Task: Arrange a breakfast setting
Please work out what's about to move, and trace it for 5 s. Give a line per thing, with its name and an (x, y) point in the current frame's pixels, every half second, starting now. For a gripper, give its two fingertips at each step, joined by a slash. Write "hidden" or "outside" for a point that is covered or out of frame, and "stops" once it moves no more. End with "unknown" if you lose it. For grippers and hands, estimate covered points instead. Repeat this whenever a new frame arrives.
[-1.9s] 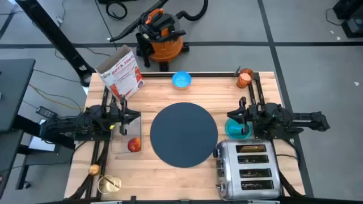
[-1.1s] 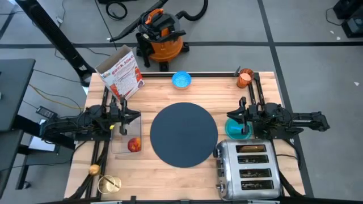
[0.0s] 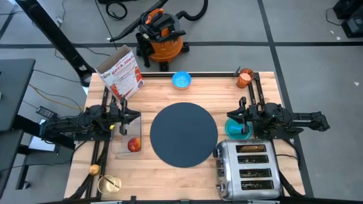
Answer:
robot's left gripper: (141, 113)/(141, 115) (139, 110)/(139, 111) (146, 109)/(146, 111) (157, 105)/(158, 106) (166, 123)/(166, 123) (171, 124)/(171, 124) (166, 74)/(167, 75) (183, 82)/(183, 82) (187, 88)/(190, 91) (183, 84)/(187, 88) (182, 85)/(184, 90)
robot's right gripper: (226, 115)/(226, 113) (226, 115)/(226, 113) (226, 115)/(226, 113) (226, 115)/(226, 113) (226, 115)/(226, 113) (226, 115)/(226, 113) (227, 113)/(227, 112) (246, 93)/(246, 91) (231, 93)/(231, 91) (213, 94)/(216, 90) (205, 98)/(207, 93)

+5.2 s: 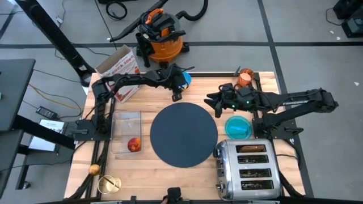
small blue bowl: (181, 80) (181, 80) (181, 80) (183, 80) (184, 98) (183, 125) (186, 127) (185, 128) stops
robot's left gripper: (182, 86)/(183, 91) (181, 85)/(182, 90) (181, 87)/(181, 90) (184, 91)/(184, 92) (184, 111)/(183, 112) (185, 136)/(185, 137) (186, 138)/(187, 139) (186, 138)/(186, 139) (186, 138)/(186, 140) (187, 137)/(187, 142) (180, 127)/(181, 132)
robot's right gripper: (203, 100)/(206, 96) (200, 103)/(203, 98) (199, 103)/(202, 98) (204, 98)/(206, 93) (216, 97)/(218, 91) (209, 115)/(210, 109) (206, 122)/(207, 115) (202, 136)/(204, 130) (206, 138)/(207, 132) (206, 140)/(207, 133) (202, 130)/(204, 123)

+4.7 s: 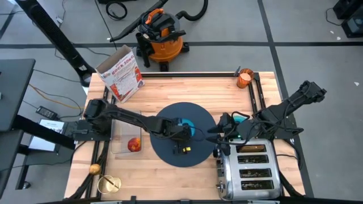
red and white cereal box: (121, 75) (121, 75) (121, 75) (121, 75) (121, 75) (123, 76) (137, 76) (150, 77) (161, 75) (161, 62) (162, 61)
robot's left gripper: (185, 136)/(185, 142) (171, 105)/(173, 110) (125, 56)/(132, 61) (116, 55)/(124, 57) (120, 61)/(126, 64) (125, 67)/(126, 68) (135, 65)/(135, 65) (146, 70)/(146, 70) (149, 72)/(149, 72) (141, 60)/(141, 60) (141, 61)/(141, 61)
robot's right gripper: (206, 139)/(207, 132) (201, 126)/(203, 120) (194, 132)/(196, 125) (192, 122)/(195, 114) (192, 115)/(193, 105) (192, 106)/(193, 96) (198, 91)/(201, 80) (205, 94)/(209, 83) (203, 92)/(205, 79) (199, 83)/(200, 70) (197, 80)/(195, 67)

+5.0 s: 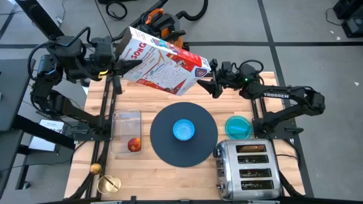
red and white cereal box: (162, 61) (167, 63) (173, 63) (177, 62) (179, 60) (179, 59) (179, 61) (177, 61) (175, 60) (175, 60) (178, 62)
robot's left gripper: (141, 61)/(141, 61) (146, 63)/(146, 63) (156, 61)/(156, 61) (154, 59)/(154, 59) (156, 58)/(156, 58) (156, 58)/(156, 59) (157, 60)/(157, 60) (156, 60)/(156, 60) (150, 58)/(150, 58) (151, 59)/(151, 59) (159, 61)/(159, 61)
robot's right gripper: (197, 80)/(195, 67) (203, 77)/(199, 63) (203, 78)/(198, 64) (203, 76)/(199, 62) (203, 75)/(199, 64) (203, 73)/(199, 62) (204, 73)/(200, 61) (204, 72)/(200, 61) (208, 70)/(204, 58) stops

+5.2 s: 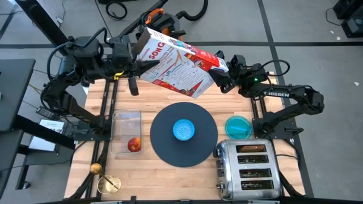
red and white cereal box: (179, 62) (179, 63) (183, 75) (194, 86) (204, 97) (212, 104) (215, 106) (218, 108) stops
robot's left gripper: (159, 61)/(159, 61) (157, 60)/(157, 63) (117, 58)/(118, 66) (138, 71)/(140, 79) (157, 78)/(159, 84) (163, 86)/(166, 91) (165, 90)/(168, 95) (166, 93)/(168, 99) (170, 99)/(172, 104) (164, 116)/(167, 121) (164, 121)/(167, 126)
robot's right gripper: (208, 69)/(204, 57) (207, 67)/(205, 57) (215, 73)/(211, 64) (222, 81)/(219, 74) (231, 93)/(228, 86) (236, 98)/(233, 90) (243, 99)/(239, 91) (244, 102)/(240, 94) (238, 100)/(235, 93) (241, 100)/(238, 92) (242, 102)/(237, 94)

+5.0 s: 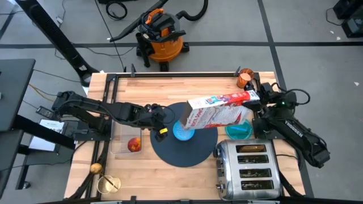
red and white cereal box: (218, 111) (218, 110) (218, 110) (218, 110) (216, 109) (214, 109) (212, 110) stops
robot's right gripper: (242, 102)/(237, 94) (239, 100)/(235, 93) (238, 98)/(234, 92) (237, 99)/(234, 93) (235, 99)/(232, 93) (233, 99)/(229, 92) (230, 100)/(227, 93) (228, 103)/(225, 96) (229, 104)/(227, 97) (232, 102)/(229, 95) (233, 103)/(230, 97)

